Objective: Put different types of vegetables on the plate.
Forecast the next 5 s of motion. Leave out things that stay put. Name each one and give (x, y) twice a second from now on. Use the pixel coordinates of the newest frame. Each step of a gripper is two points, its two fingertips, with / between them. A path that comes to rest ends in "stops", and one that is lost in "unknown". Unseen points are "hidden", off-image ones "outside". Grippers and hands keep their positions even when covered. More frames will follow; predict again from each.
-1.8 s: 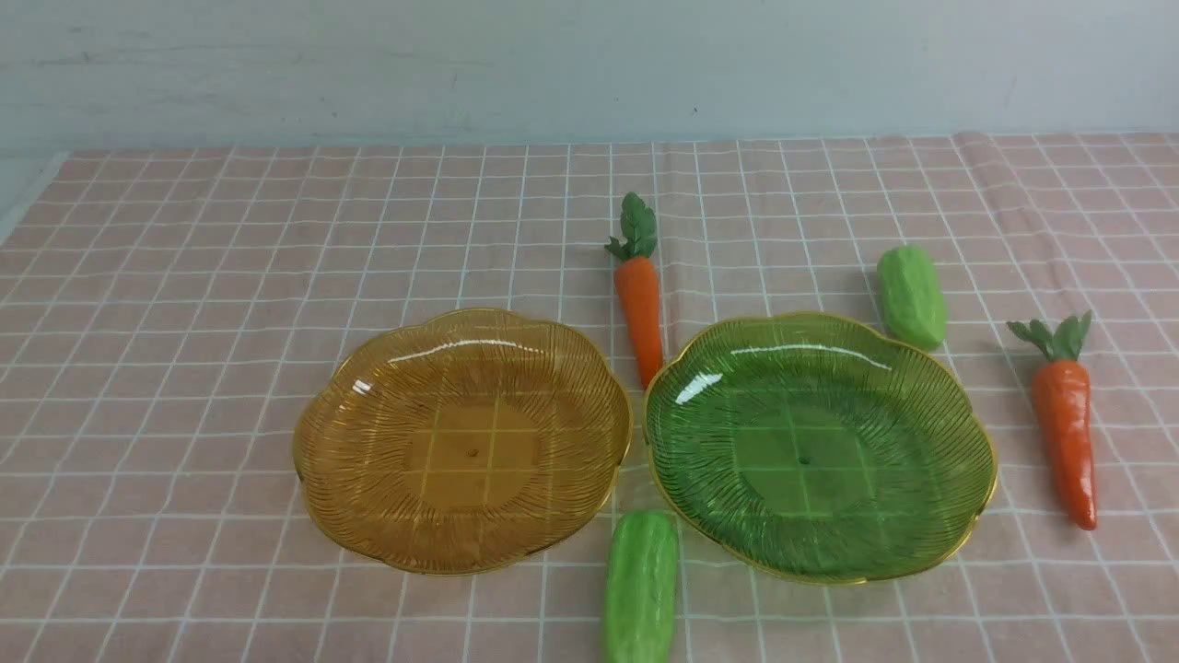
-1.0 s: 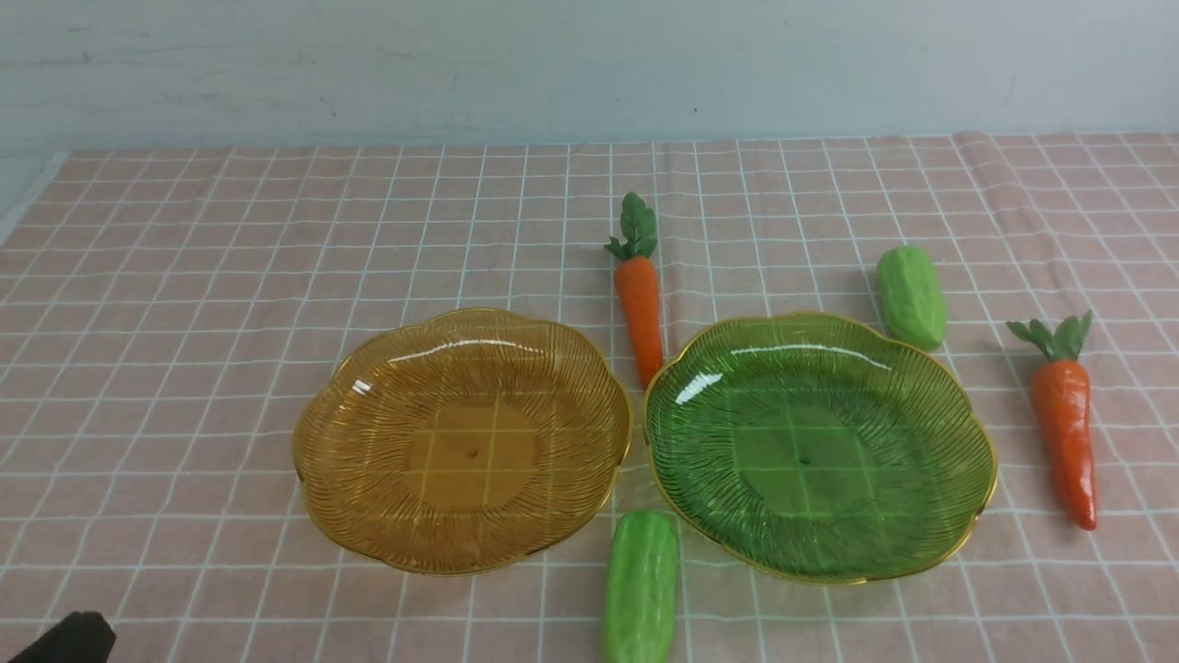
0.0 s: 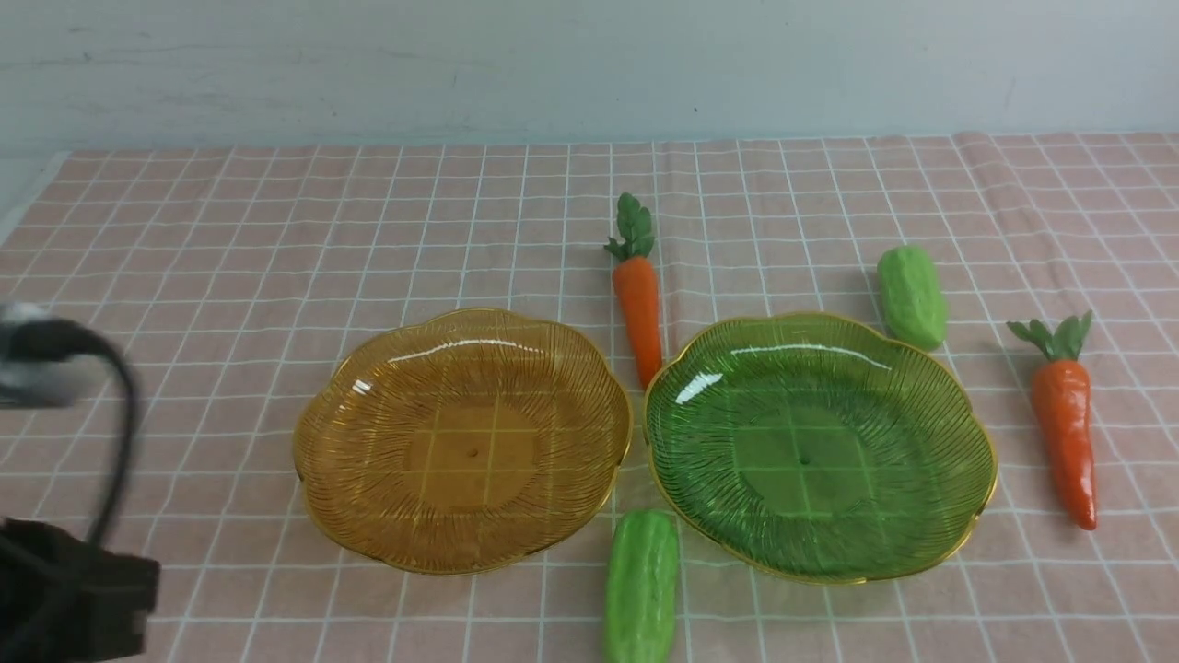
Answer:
green bitter gourd: (641, 589) (641, 589) (641, 589) (636, 593) (547, 515) (392, 408) (381, 428) (411, 455) (420, 441) stops
orange carrot with leaves: (1065, 416) (1065, 416) (1065, 416) (1065, 416) (1065, 416) (1065, 416) (1065, 416) (1065, 416) (1066, 416) (1066, 354) (971, 336)
robot's left gripper: (212, 626)/(213, 626) (478, 661)/(478, 661) (608, 612)/(641, 626) (582, 631)/outside (576, 649)/outside (366, 448)/(424, 456) (324, 426)/(383, 433) (332, 430)/(409, 437) (512, 357)/(512, 357) (534, 392)/(534, 392) (535, 393)/(535, 393)
robot's right gripper: outside outside outside outside outside outside (1104, 411)/(1165, 418) (1054, 431)/(1098, 437) (1060, 317)/(1071, 318) (1030, 441)/(1074, 444) (970, 312)/(1007, 318)

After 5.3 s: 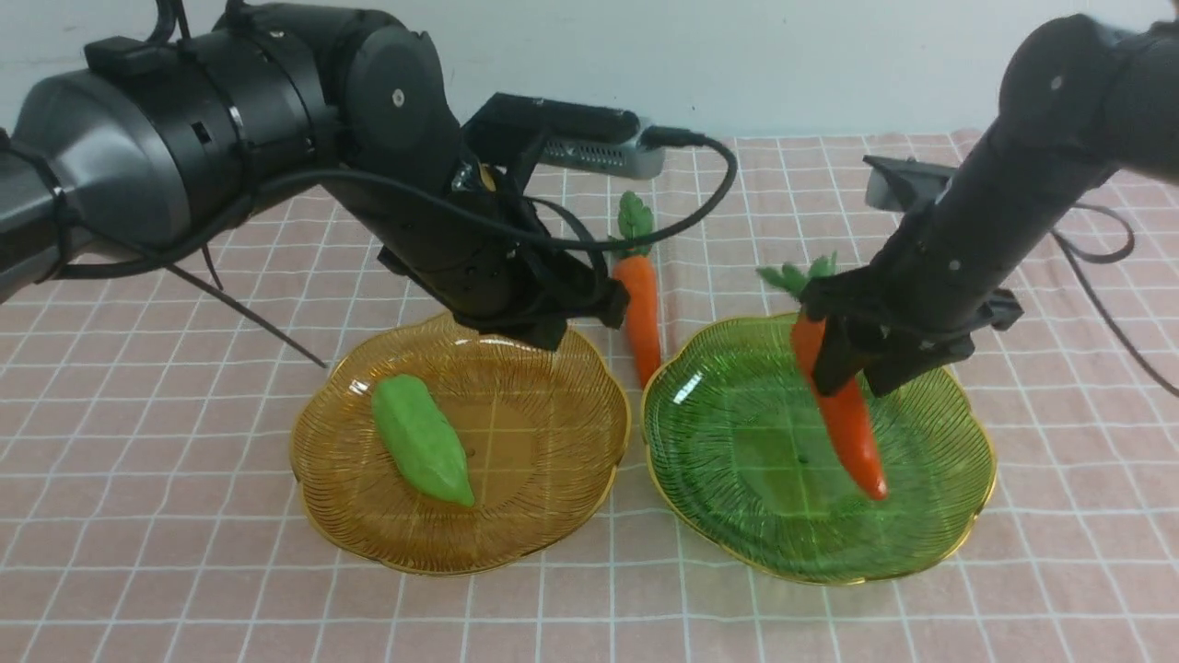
green bitter gourd: (422, 438) (422, 438) (422, 438) (422, 438) (412, 441) (399, 446) (400, 448) (400, 448) (387, 449) (368, 451) hidden
green bitter gourd: hidden (910, 296) (911, 244) (786, 228) (546, 353) (467, 457) (464, 459) (464, 459) (453, 459) (437, 459) hidden
orange carrot with leaves: (831, 378) (782, 438) stops
orange carrot with leaves: (637, 289) (637, 289) (637, 289) (637, 289) (637, 289) (637, 289) (637, 289) (637, 291) (630, 255) (682, 239) (834, 350)
amber translucent plate: (462, 440) (462, 440) (462, 440) (462, 440) (462, 440) (462, 440) (462, 440) (462, 440) (453, 442) (438, 444) (438, 444)
robot's left gripper: (554, 366)/(554, 366) (607, 301)/(607, 301) (549, 344)/(549, 344) (347, 183)/(347, 183) (432, 218)/(432, 218) (639, 245)/(663, 247) (627, 291)/(683, 297) (627, 322)/(677, 325) (624, 254)/(648, 257) (731, 219)/(761, 226) (855, 403)/(890, 414)
robot's right gripper: (837, 374)/(873, 375) (884, 252)/(962, 247) (864, 285)/(912, 291) (599, 244)/(651, 241) (567, 337)/(633, 305) (1061, 222)/(1122, 219) (1073, 214)/(1120, 213) (1068, 213)/(1114, 212) (1068, 209)/(1114, 208) (1131, 138)/outside outside

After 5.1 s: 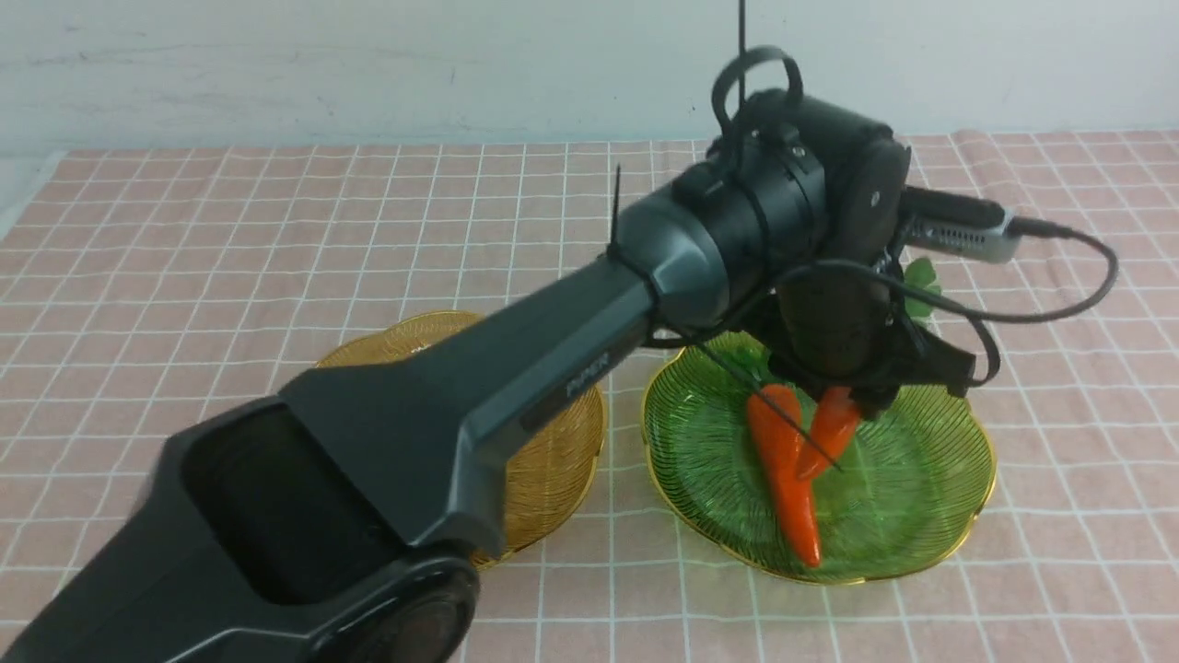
orange carrot with leaves: (864, 372) (866, 451) stops
robot's left gripper: (850, 412)/(892, 424) (803, 394)/(886, 415) (814, 119)/(814, 119) (429, 206)/(429, 206) outside outside outside (83, 650)/(83, 650) outside stops

